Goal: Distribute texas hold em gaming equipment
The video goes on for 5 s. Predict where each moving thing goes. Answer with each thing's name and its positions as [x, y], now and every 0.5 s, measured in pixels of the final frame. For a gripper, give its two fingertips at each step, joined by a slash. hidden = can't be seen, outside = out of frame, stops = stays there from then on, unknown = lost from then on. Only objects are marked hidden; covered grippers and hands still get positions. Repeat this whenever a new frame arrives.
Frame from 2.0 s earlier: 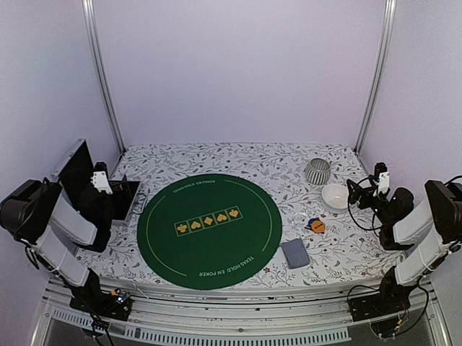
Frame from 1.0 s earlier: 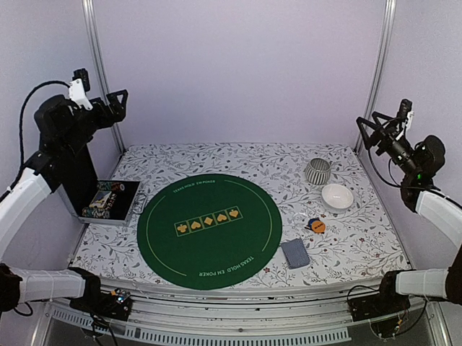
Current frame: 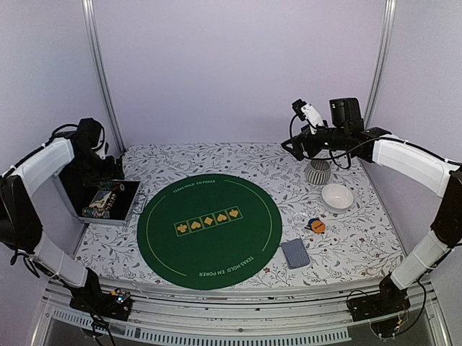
clear round dealer button: [300, 218] [300, 218] [300, 218] [300, 218] [299, 217] [292, 203] [269, 201] [247, 207] [251, 206] stops
robot's left gripper: [99, 184]/[123, 178] [99, 181]/[122, 175] [103, 176]/[125, 169] [108, 173]/[131, 168] [109, 172]/[132, 167] [110, 172]/[133, 167] [110, 170]/[133, 165] [110, 169]/[132, 164] [110, 169]/[133, 165] [110, 169]/[132, 164] [109, 165]/[132, 161]
robot's right gripper: [281, 146]/[300, 132] [280, 184]/[300, 172] [287, 215]/[308, 204] [291, 226]/[310, 215] [294, 225]/[307, 219] [284, 205]/[296, 199] [233, 210]/[245, 202] [239, 208]/[251, 200] [247, 208]/[259, 200] [245, 211]/[266, 198] [279, 203]/[301, 194]

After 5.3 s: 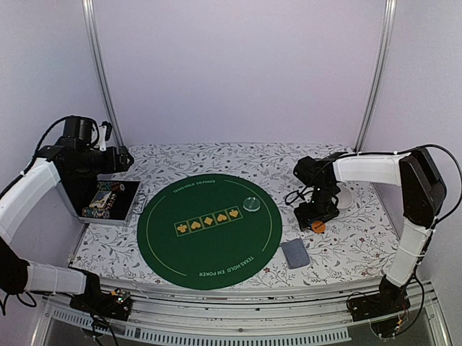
orange big blind button: [318, 226] [321, 228] [325, 228] [326, 228] [326, 228] [325, 228] [321, 234] [317, 239] stops
robot's right gripper: [302, 229]/[323, 222] [306, 232]/[325, 227] [309, 231]/[326, 226] [319, 230]/[338, 228] [319, 226]/[338, 226] [317, 227]/[333, 228] [313, 236]/[328, 236] [314, 238]/[327, 237] [306, 239]/[327, 234] [308, 244]/[327, 239] [312, 242]/[324, 239]

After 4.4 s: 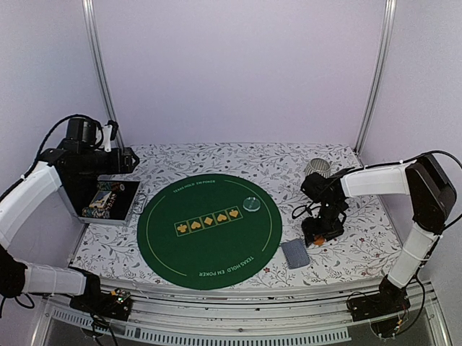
orange big blind button: [317, 239] [317, 239] [309, 236] [295, 230] [292, 229] [291, 229] [283, 228] [280, 228] [285, 227] [291, 227] [291, 226]
robot's right gripper: [307, 244]/[327, 239] [312, 242]/[324, 239] [310, 238]/[321, 235] [293, 227]/[306, 224] [284, 230]/[301, 225] [286, 234]/[300, 231] [273, 229]/[284, 227] [274, 228]/[291, 224] [283, 232]/[299, 227] [285, 231]/[300, 227] [287, 229]/[299, 226]

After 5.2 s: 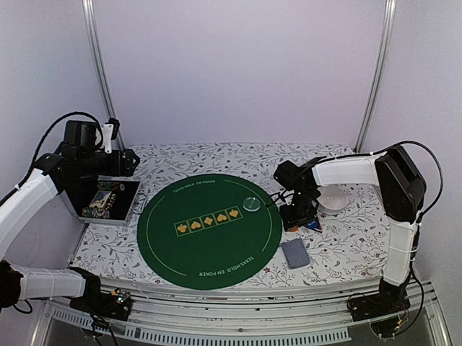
orange big blind button: [291, 226] [291, 227] [291, 227] [291, 227] [293, 227] [294, 227] [294, 224] [280, 223] [230, 243] [226, 252] [224, 252]
robot's right gripper: [287, 229]/[299, 225] [285, 223]/[297, 219] [281, 227]/[300, 221] [284, 229]/[299, 223] [287, 229]/[302, 224] [289, 229]/[304, 224] [291, 228]/[303, 224] [276, 219]/[288, 215] [226, 248]/[236, 242] [218, 258]/[232, 248] [260, 223]/[284, 213]

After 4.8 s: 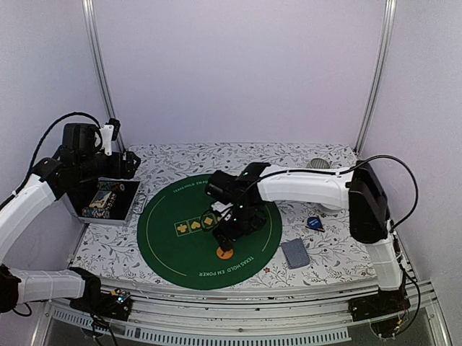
blue small blind button: [314, 222] [314, 222] [314, 222] [314, 222] [313, 225] [313, 228] [314, 228] [314, 228] hidden hidden [232, 250]
robot's left gripper: [114, 159]/[140, 161] [115, 158]/[140, 161] [114, 158]/[140, 161] [114, 160]/[140, 163] [114, 160]/[140, 163] [115, 160]/[140, 163] [115, 160]/[141, 163] [115, 160]/[141, 164] [116, 160]/[142, 164] [116, 160]/[142, 164] [136, 166]/[157, 174]
robot's right gripper: [225, 248]/[247, 232] [297, 230]/[319, 224] [300, 223]/[322, 218] [302, 223]/[319, 219] [304, 225]/[317, 222] [301, 233]/[318, 228] [304, 234]/[324, 229] [307, 233]/[320, 230] [308, 234]/[320, 230] [281, 225]/[292, 220] [248, 242]/[258, 237]

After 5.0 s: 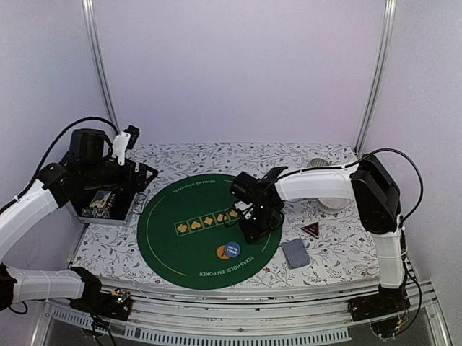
orange big blind button: [224, 252] [224, 252] [224, 252] [224, 252] [224, 252] [224, 252] [224, 252] [220, 248] [210, 241] [200, 239] [195, 240]
robot's left gripper: [136, 166]/[157, 174] [172, 199]/[187, 213] [203, 235]/[212, 260] [225, 236]/[220, 261] [222, 242]/[216, 265] [224, 242]/[217, 262] [226, 243]/[218, 261] [227, 244]/[222, 256] [217, 238]/[218, 250] [173, 226]/[180, 233] [183, 219]/[191, 228]
robot's right gripper: [248, 242]/[258, 237] [250, 237]/[265, 230] [250, 222]/[267, 217] [253, 229]/[270, 223] [258, 228]/[275, 223] [259, 229]/[275, 224] [257, 227]/[274, 222] [261, 227]/[278, 222] [264, 226]/[282, 220] stops

